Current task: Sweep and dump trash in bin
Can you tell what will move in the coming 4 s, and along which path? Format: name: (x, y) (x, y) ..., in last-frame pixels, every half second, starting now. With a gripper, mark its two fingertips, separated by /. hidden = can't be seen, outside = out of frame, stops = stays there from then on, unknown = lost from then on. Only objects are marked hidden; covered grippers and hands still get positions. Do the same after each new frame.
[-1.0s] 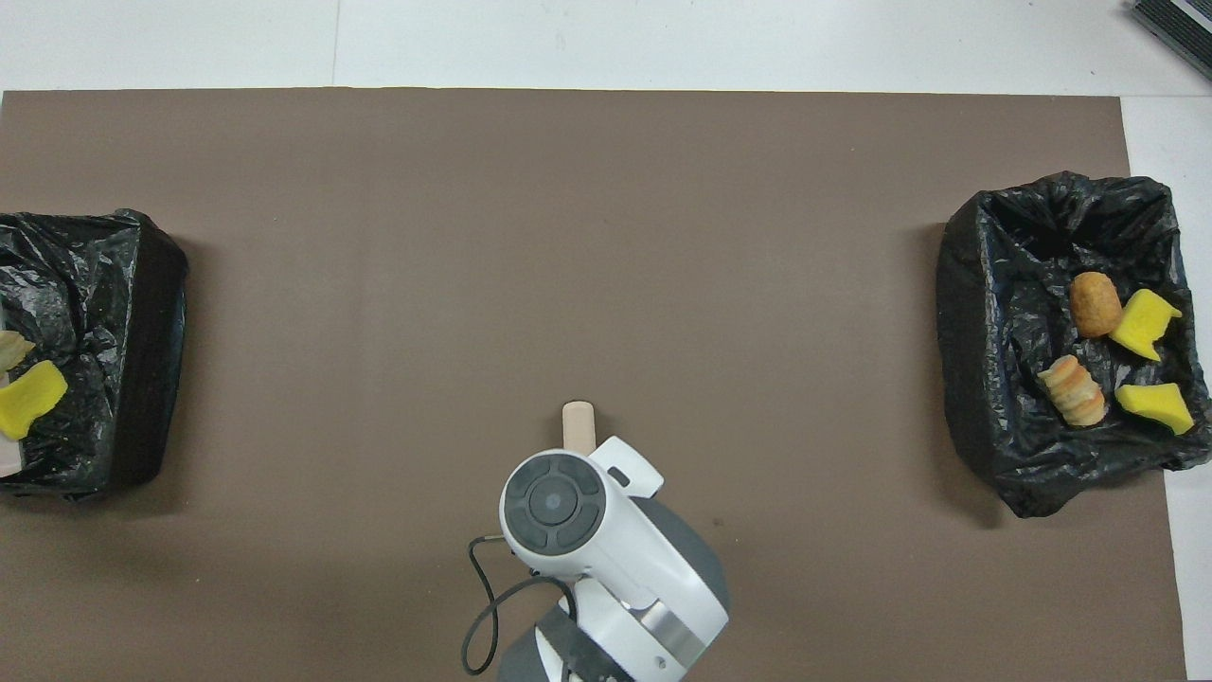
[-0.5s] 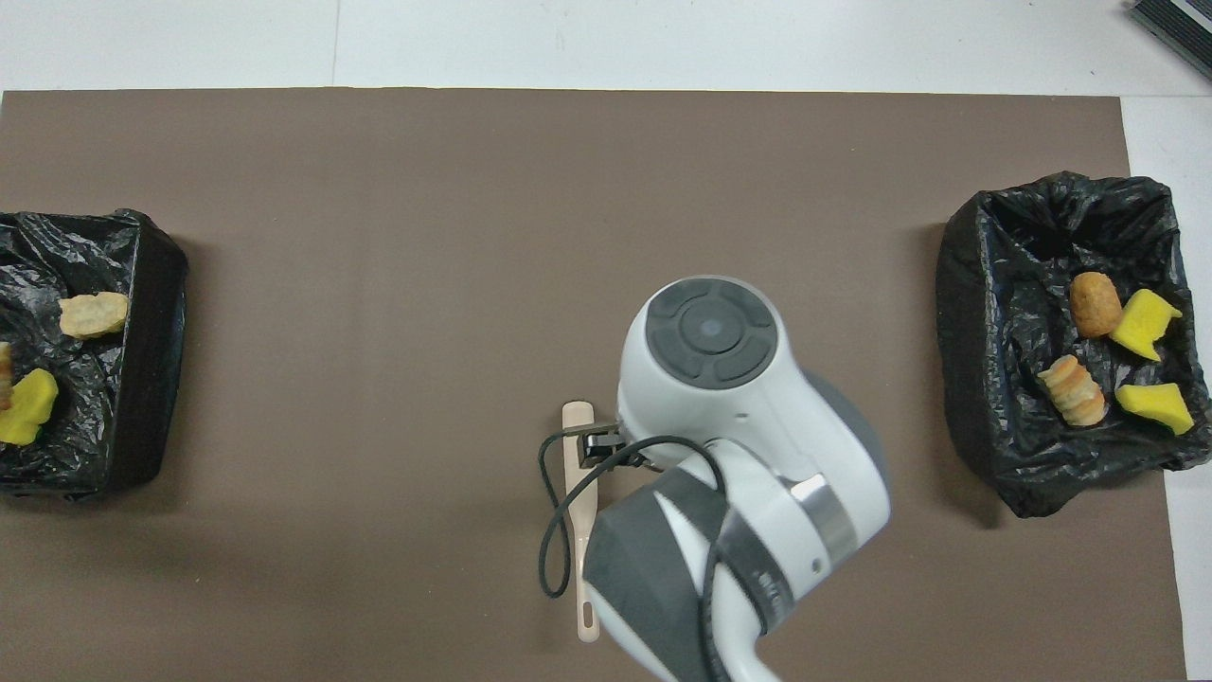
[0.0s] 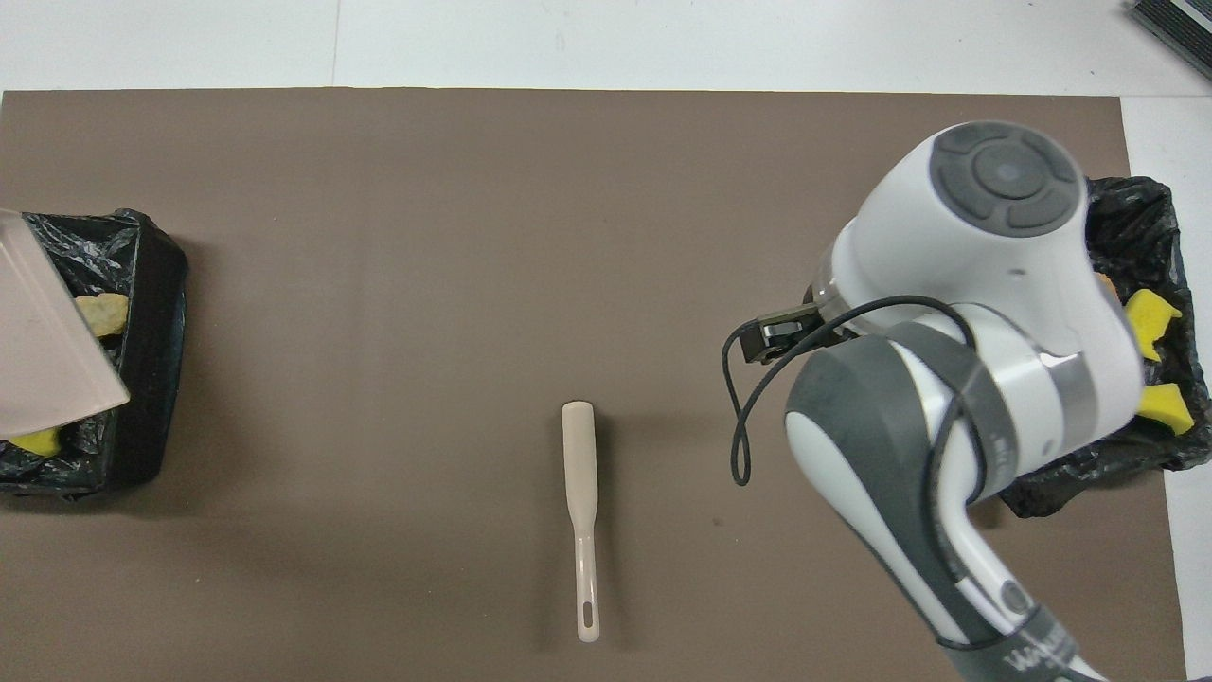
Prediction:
beige dustpan: (34, 333) (258, 288) (410, 253) (528, 240) (551, 240) (579, 244) stops
robot's left gripper: outside (175, 399)/(149, 384) (397, 357)/(370, 353) (545, 333)/(520, 333) (597, 316)/(574, 317) (605, 325)/(565, 327) (561, 317)/(486, 317) (351, 343)/(257, 337) (117, 351)/outside
robot's right gripper: (870, 325)/(786, 341) (1007, 288)/(917, 293) (1140, 305)/(1042, 310) (1150, 318)/(1048, 318) (1138, 333)/(1036, 335) stops

